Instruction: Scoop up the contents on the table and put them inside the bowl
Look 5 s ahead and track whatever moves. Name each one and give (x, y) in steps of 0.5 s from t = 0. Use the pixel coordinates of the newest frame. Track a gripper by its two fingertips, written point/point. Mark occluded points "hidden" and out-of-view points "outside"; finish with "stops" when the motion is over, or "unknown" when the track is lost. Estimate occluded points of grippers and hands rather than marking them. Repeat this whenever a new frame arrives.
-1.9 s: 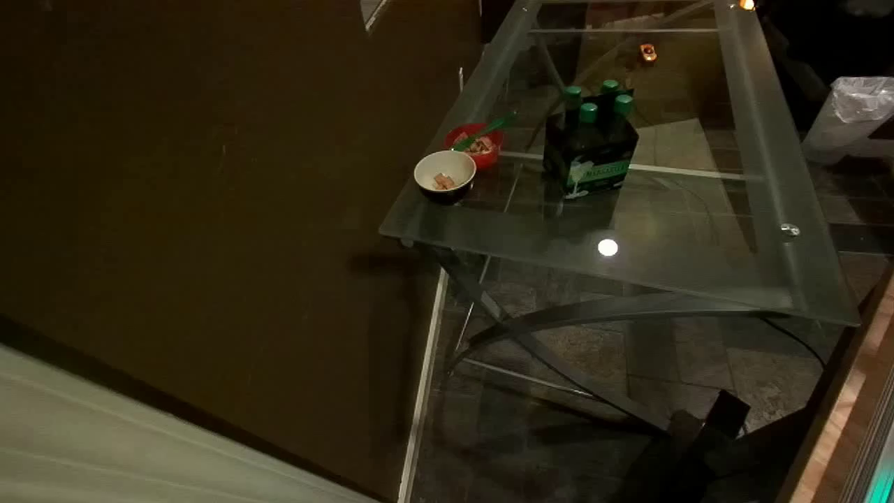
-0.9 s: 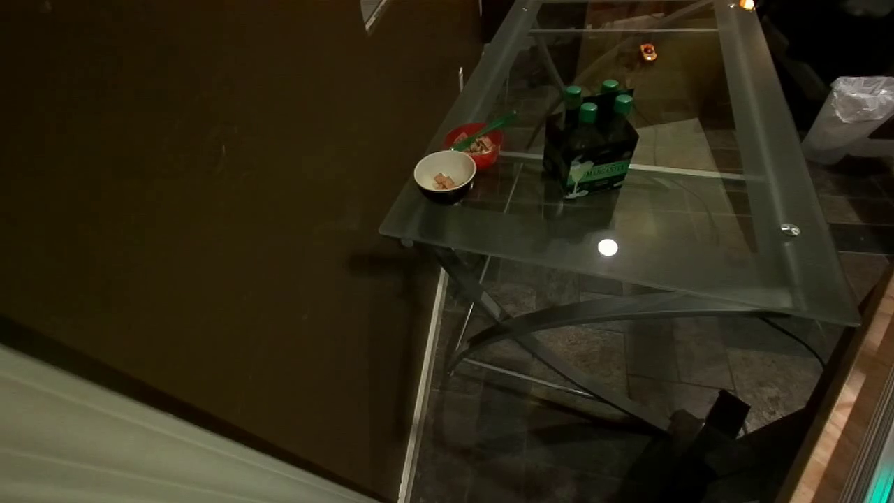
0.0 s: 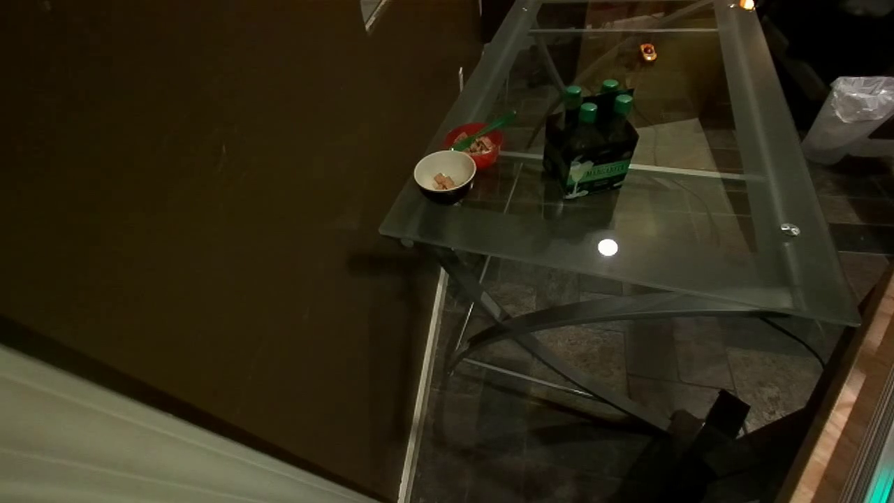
gripper: outside/(818, 35) outside outside (542, 6)/outside (530, 34)/(465, 16) (532, 38)/(469, 21) (530, 70)/(476, 57) (507, 92)/(458, 81) (515, 108)/(471, 97) (515, 111)/(472, 101) (508, 132)/(471, 123)

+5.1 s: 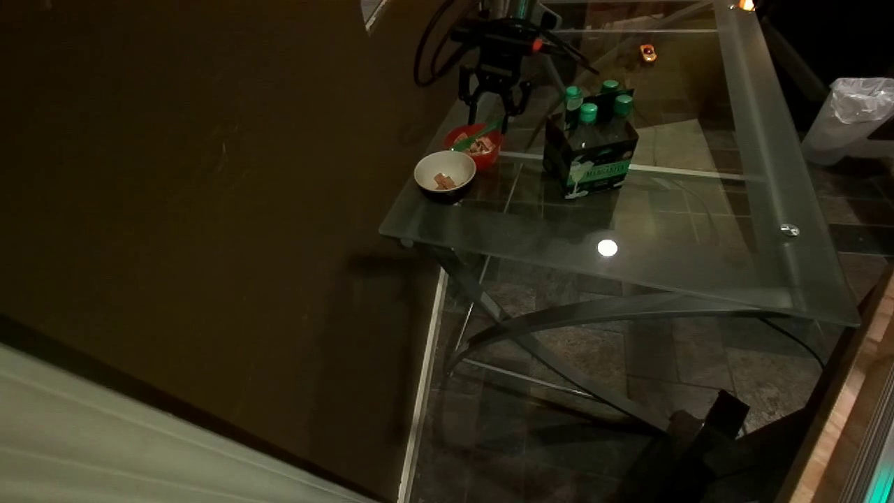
gripper: (503, 135)/(473, 126) (491, 136)/(471, 130) (483, 138)/(469, 133) (479, 141)/(470, 137) (475, 137)/(472, 135) (475, 134)/(472, 133) (477, 135)/(470, 132) (480, 136)/(468, 132) (479, 135)/(470, 132) (477, 134)/(471, 132) (479, 107)/(473, 105)

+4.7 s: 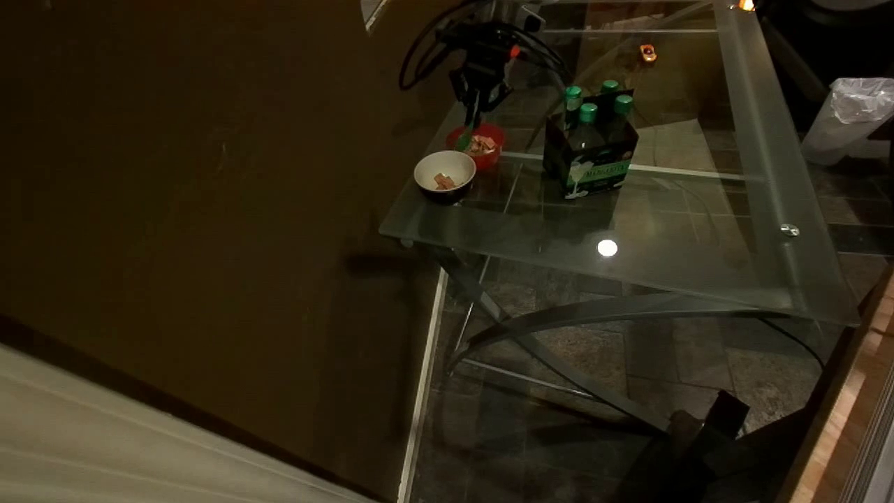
green plastic spoon: (472, 124) (479, 116) (477, 115) (482, 115) (492, 115) (497, 119) (497, 122) (498, 127) (496, 134) stops
gripper: (475, 128)/(469, 126) (484, 101)/(478, 100) (482, 106)/(475, 105) (485, 107)/(478, 106) (496, 99)/(490, 98) (500, 109)/(493, 108) (497, 113)/(490, 112) (502, 120)/(495, 118) stops

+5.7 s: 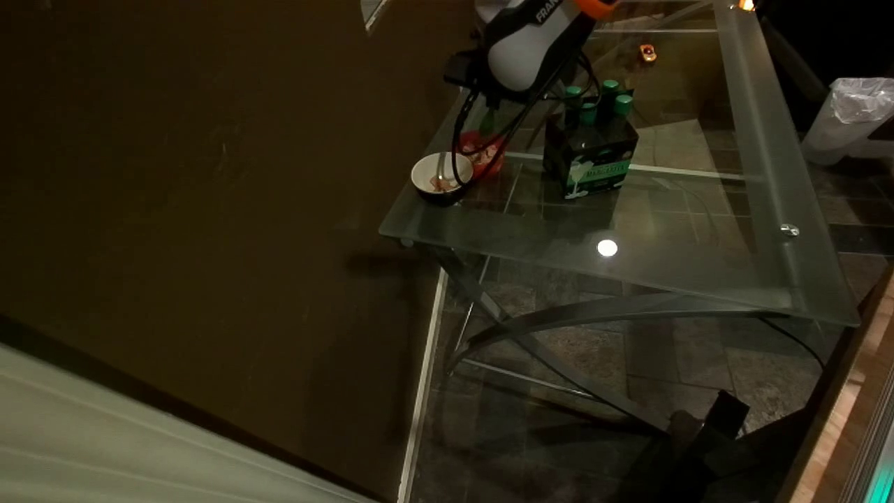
green plastic spoon: (490, 115) (488, 119) (485, 124) (484, 128) (485, 131) (486, 133) (487, 136) (484, 139) (482, 140) (483, 133) (483, 124)
gripper: (494, 106)/(488, 104) (484, 108)/(477, 107) (484, 120)/(478, 119) (485, 123)/(478, 122) (487, 132)/(480, 130) (486, 139)/(480, 137) (487, 144)/(480, 142) (485, 148)/(478, 145) (484, 145)/(478, 142) (486, 135)/(480, 132) (489, 122)/(483, 119)

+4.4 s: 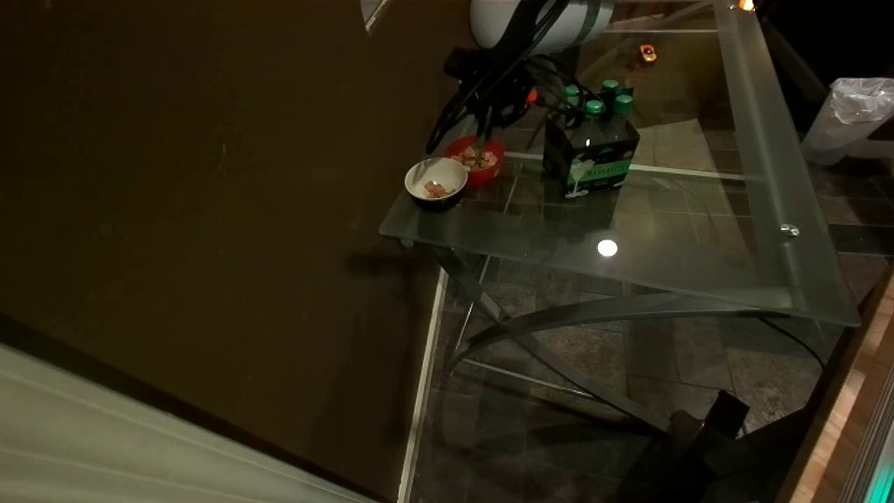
green plastic spoon: (483, 136) (483, 125) (481, 119) (468, 128) (456, 138) (448, 145) (446, 147) (444, 150) (454, 138) (476, 113) (483, 116)
spoonful of cereal pieces: (472, 152) (473, 142) (471, 136) (459, 146) (447, 156) (439, 167) (439, 176) (439, 186) stops
gripper: (486, 138)/(480, 135) (489, 125)/(482, 122) (487, 116)/(480, 113) (474, 119)/(467, 116) (456, 133)/(448, 130) (451, 137)/(444, 134) (447, 135)/(440, 132) (444, 132)/(436, 130) (445, 120)/(437, 118) (479, 96)/(471, 93) (486, 103)/(478, 100)

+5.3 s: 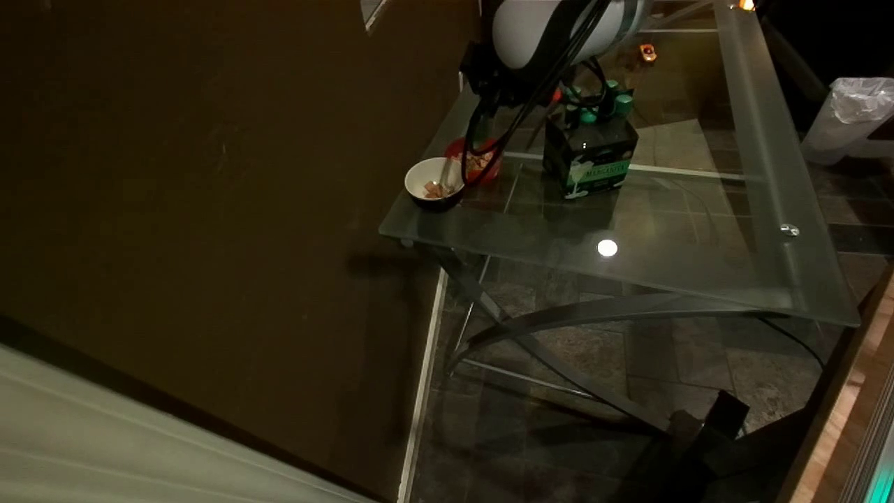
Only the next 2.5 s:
green plastic spoon: (486, 119) (481, 133) (483, 140) stops
gripper: (490, 114)/(483, 111) (482, 130)/(475, 127) (483, 142)/(477, 140) (491, 143)/(468, 134) (500, 107)/(457, 91) (553, 77)/(500, 77)

